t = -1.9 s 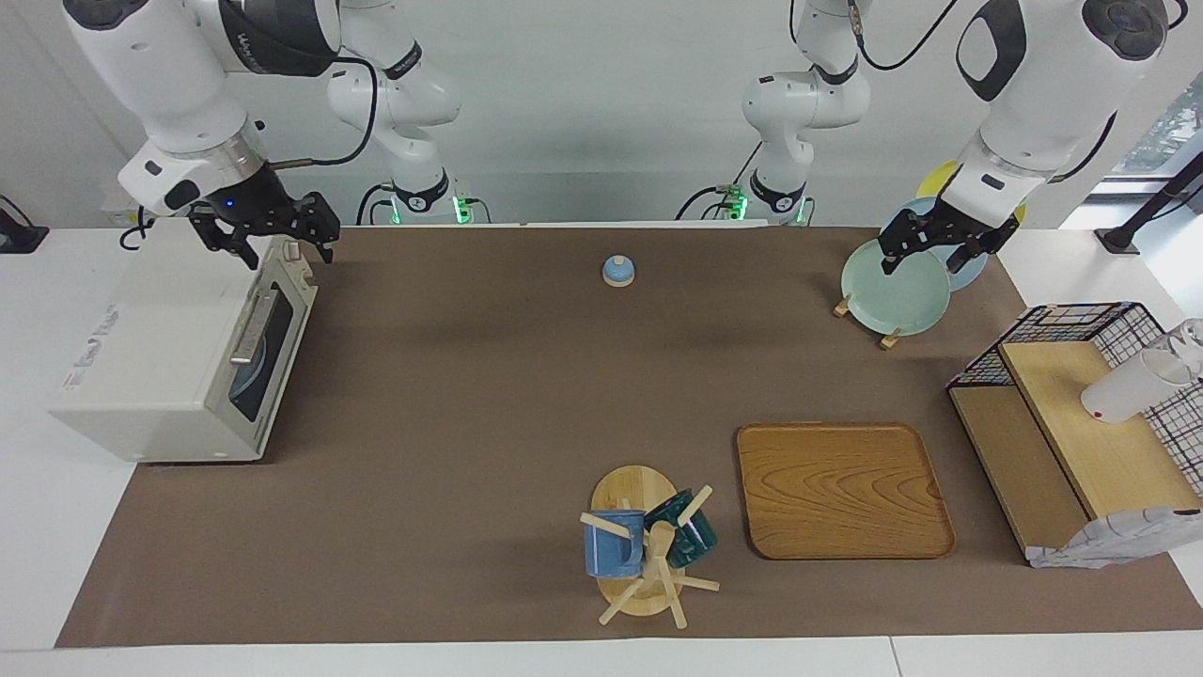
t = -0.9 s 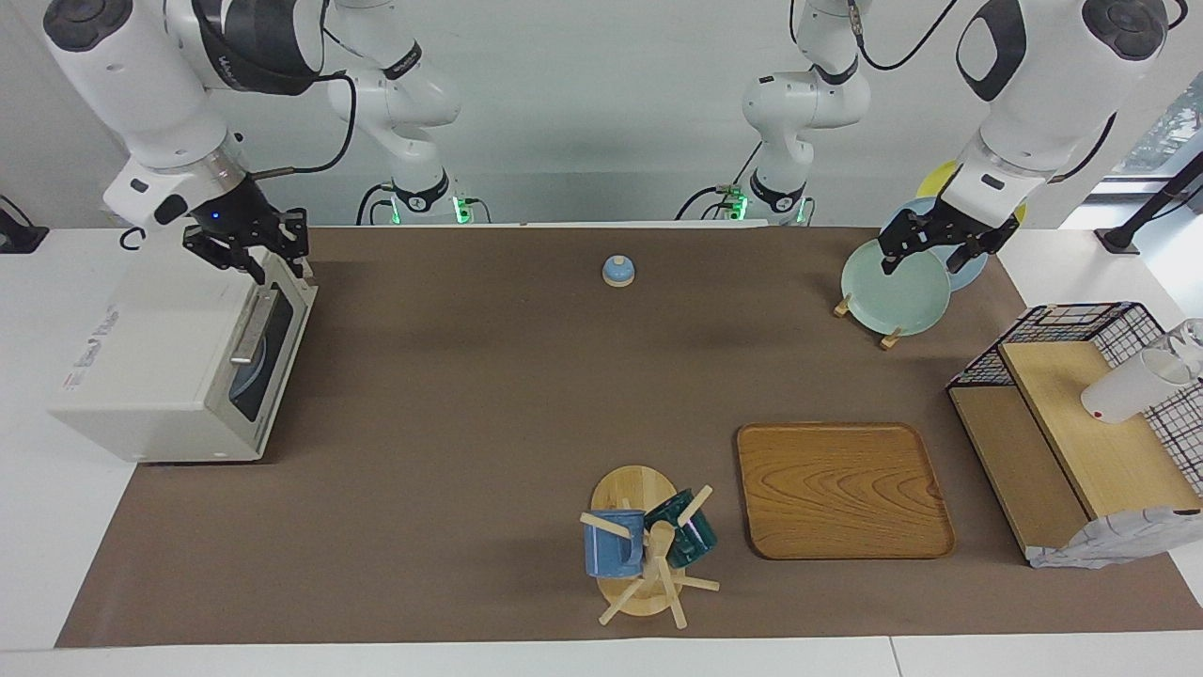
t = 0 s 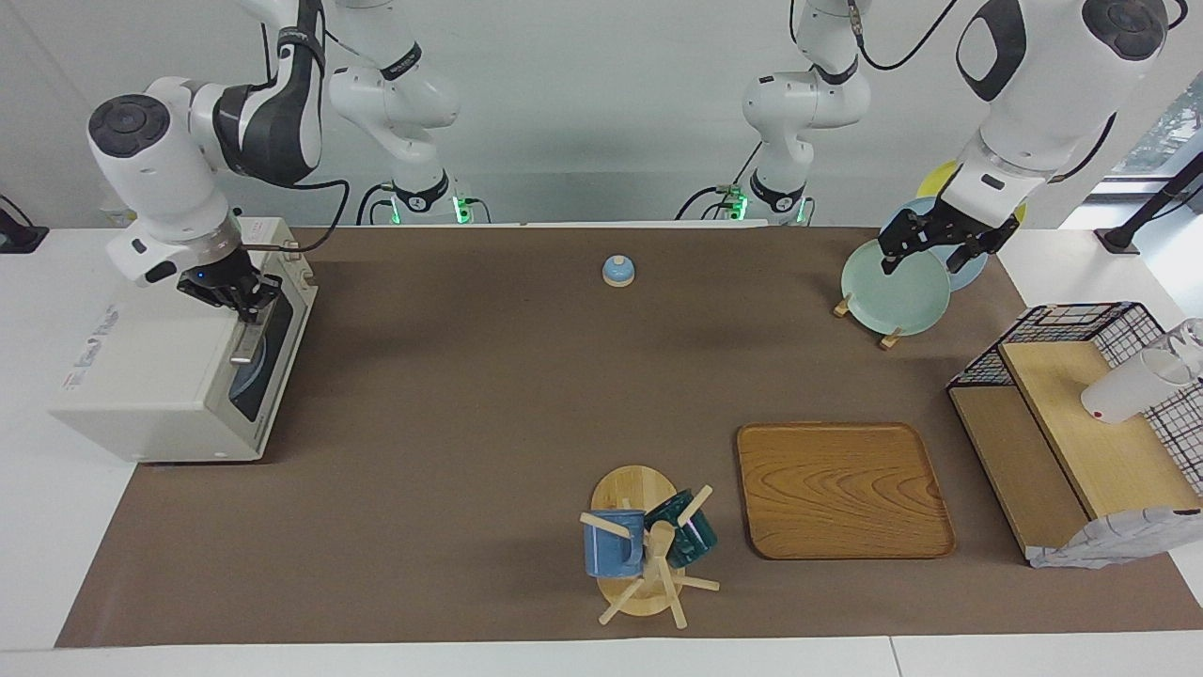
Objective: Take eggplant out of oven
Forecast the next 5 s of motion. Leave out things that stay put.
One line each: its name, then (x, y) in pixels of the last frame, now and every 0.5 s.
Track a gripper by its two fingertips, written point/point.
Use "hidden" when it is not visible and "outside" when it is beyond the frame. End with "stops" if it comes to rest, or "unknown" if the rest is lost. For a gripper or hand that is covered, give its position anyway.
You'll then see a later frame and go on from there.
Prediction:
oven door with glass window: (263, 357) (265, 357) (279, 361) (304, 368) (323, 375) stops
light blue plate: (227, 357) (227, 357) (227, 357) (244, 361) (258, 364) (265, 366) (271, 368) (272, 370) (277, 371) (298, 372) (424, 341)
dark purple eggplant: hidden hidden hidden hidden (237, 367) (244, 369) (250, 370) (251, 372) (257, 373) (286, 374) (409, 343)
robot's right gripper: (250, 317)/(251, 317) (256, 318)/(257, 318) (291, 325)/(292, 325) (365, 368)/(365, 368) (377, 380)/(378, 380) (381, 380)/(382, 380) (366, 373)/(378, 373) (318, 360)/(350, 358) (321, 364)/(333, 363) (352, 354)/(355, 354) (484, 327)/(485, 327)

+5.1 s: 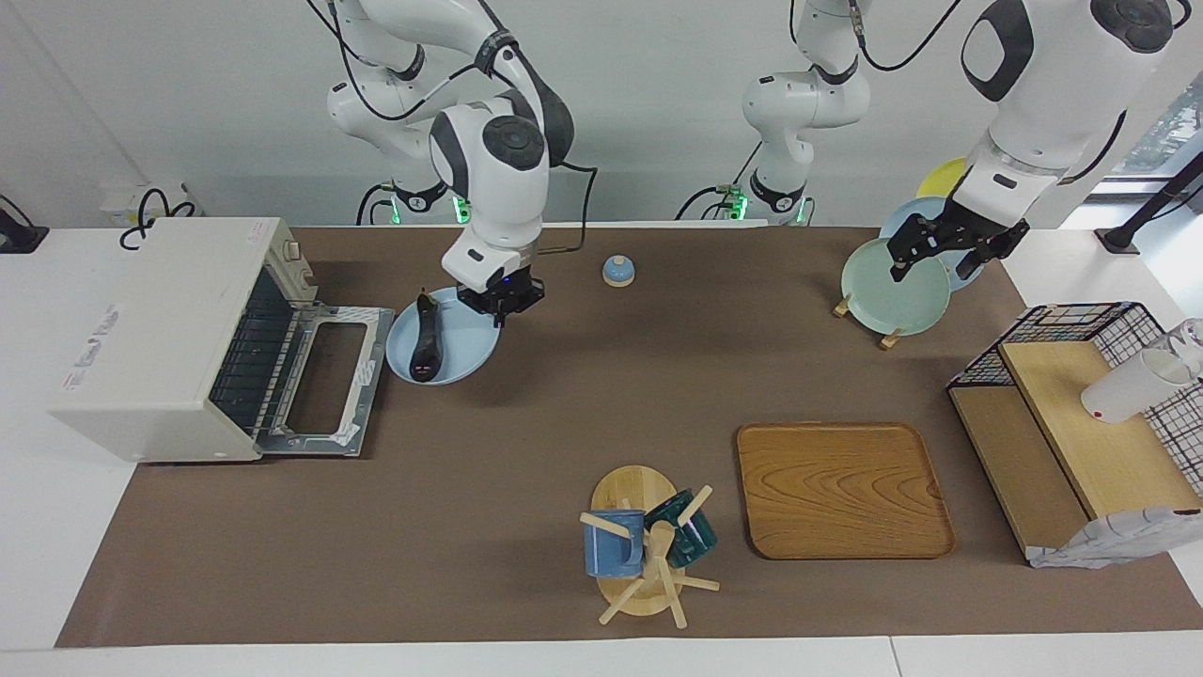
oven door with glass window: (327, 380) (327, 380) (327, 380) (327, 380) (327, 380) (327, 380) (327, 380) (327, 380) (310, 369) (279, 360) (264, 357)
light blue plate: (442, 337) (559, 334) (617, 351) (626, 361) stops
dark purple eggplant: (427, 338) (542, 332) (602, 350) (614, 357) (624, 357) (629, 359) (626, 358) (629, 359) (628, 359) (648, 367) (742, 404)
robot's left gripper: (901, 277)/(962, 274) (901, 306)/(960, 304) (906, 345)/(964, 344) (906, 347)/(964, 346) (884, 348)/(943, 350) (785, 358)/(842, 369) (674, 349)/(726, 360) (604, 345)/(651, 351) (599, 352)/(644, 355) (624, 363)/(639, 364) (726, 390)/(742, 390)
robot's right gripper: (497, 324)/(499, 324) (617, 330)/(618, 330) (667, 343)/(668, 343) (671, 348)/(688, 347) (596, 346)/(602, 346) (445, 365)/(445, 365) (393, 374)/(394, 374) (384, 377)/(385, 377) (370, 361)/(371, 361) (300, 326)/(301, 326) (273, 284)/(283, 284)

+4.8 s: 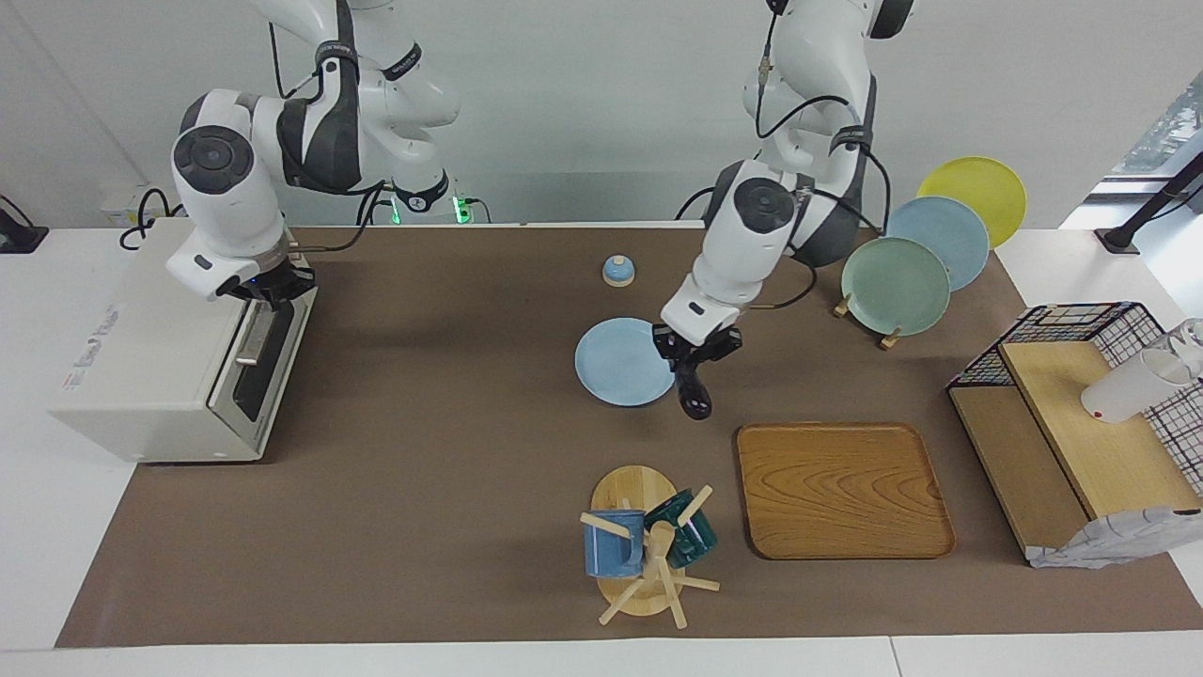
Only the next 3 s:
dark purple eggplant: (688, 380) (816, 439) (855, 489) stops
robot's left gripper: (673, 371)/(688, 371) (797, 424)/(812, 423) (837, 480)/(851, 477) (832, 481)/(852, 479) (831, 475)/(882, 473) (884, 387)/(944, 384) (902, 262)/(966, 259)
robot's right gripper: (273, 306)/(276, 305) (271, 264)/(312, 260) (261, 267)/(328, 260) stops

